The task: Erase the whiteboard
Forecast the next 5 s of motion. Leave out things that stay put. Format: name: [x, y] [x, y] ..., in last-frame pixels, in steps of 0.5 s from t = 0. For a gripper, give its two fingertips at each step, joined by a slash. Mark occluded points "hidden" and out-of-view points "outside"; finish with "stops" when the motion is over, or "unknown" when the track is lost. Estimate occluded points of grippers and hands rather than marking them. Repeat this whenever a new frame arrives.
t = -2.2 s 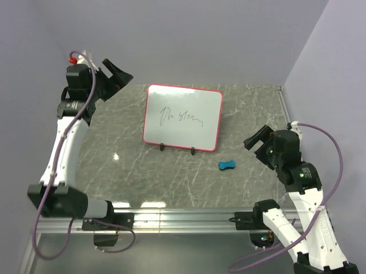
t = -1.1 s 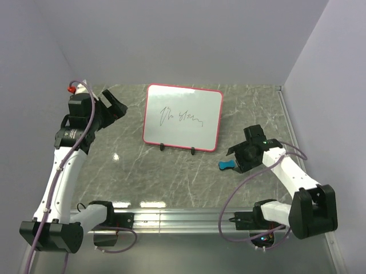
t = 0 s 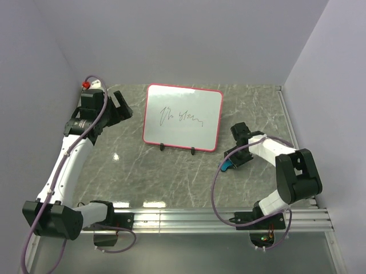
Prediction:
blue and black eraser: [228, 164] [233, 154] [244, 149] [256, 151] [241, 139] [208, 114] [174, 118] [171, 125] [171, 141] [175, 142] [180, 117]
robot's left gripper: [113, 118]/[131, 110] [121, 111]/[136, 105] [137, 99]/[146, 93] [153, 100]/[156, 95] [159, 109]/[160, 108] [158, 118]/[159, 118] [159, 122]/[160, 122] stops
robot's right gripper: [226, 161]/[230, 167] [228, 151]/[231, 156] [246, 143]/[249, 148] [259, 149]/[262, 154] [250, 139]/[253, 144] [210, 106]/[213, 110] [172, 112]/[177, 115] [168, 118]/[172, 121] [170, 140]/[175, 142] [171, 146]/[176, 146] [179, 109]/[183, 112]

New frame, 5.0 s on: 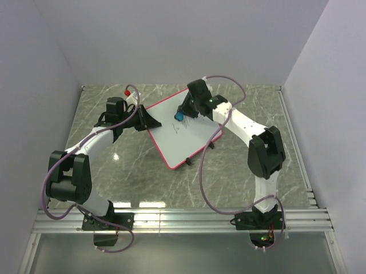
blue and black eraser: [180, 115] [181, 145] [174, 126] [176, 122] [186, 132] [190, 107] [192, 129] [196, 114] [195, 119] [196, 121] [205, 120]
robot's right gripper: [179, 111]/[183, 114] [179, 147]/[183, 149] [166, 112]/[171, 114] [177, 121]/[181, 123] [183, 131]/[188, 133] [188, 100]/[192, 103] [189, 128]/[193, 131] [196, 102]/[200, 105] [192, 122]/[195, 125] [196, 113]/[199, 117] [204, 114]/[207, 117]

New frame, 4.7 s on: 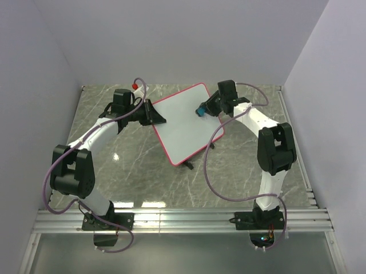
blue and black eraser: [201, 111] [203, 118] [198, 109] [195, 118] [201, 124] [193, 104] [207, 121] [225, 125] [249, 150] stops
robot's left gripper: [165, 121]/[166, 121] [165, 122]/[165, 122] [164, 120]/[165, 120] [164, 121]/[165, 121] [164, 120]/[165, 120] [165, 120]/[166, 120] [165, 120]/[166, 120] [167, 121]/[168, 121] [163, 125]/[164, 125] [159, 128]/[161, 128] [150, 132]/[159, 131]
robot's right gripper: [201, 107]/[204, 110] [208, 125]/[211, 129] [203, 109]/[206, 113] [188, 110]/[191, 114] [204, 120]/[207, 124] [190, 99]/[192, 103] [208, 118]/[210, 122] [221, 120]/[224, 124] [233, 135]/[246, 148] [235, 140]/[249, 153] [239, 139]/[252, 152]

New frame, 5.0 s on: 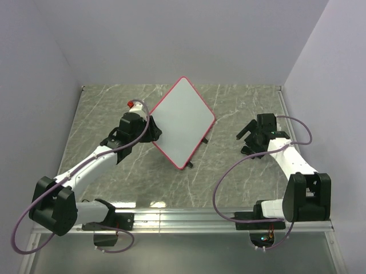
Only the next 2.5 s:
red-framed whiteboard: [180, 123] [173, 124] stops
robot's left gripper: [150, 132]/[159, 131] [131, 135]/[149, 134] [124, 123]/[144, 123] [118, 104]/[141, 103] [119, 96]/[141, 92] [123, 92]/[144, 86]
robot's right gripper: [239, 139]/[252, 152] [241, 142]/[254, 156] [240, 141]/[253, 154] [236, 111]/[249, 123] [239, 92]/[251, 101] [236, 102]/[246, 111]

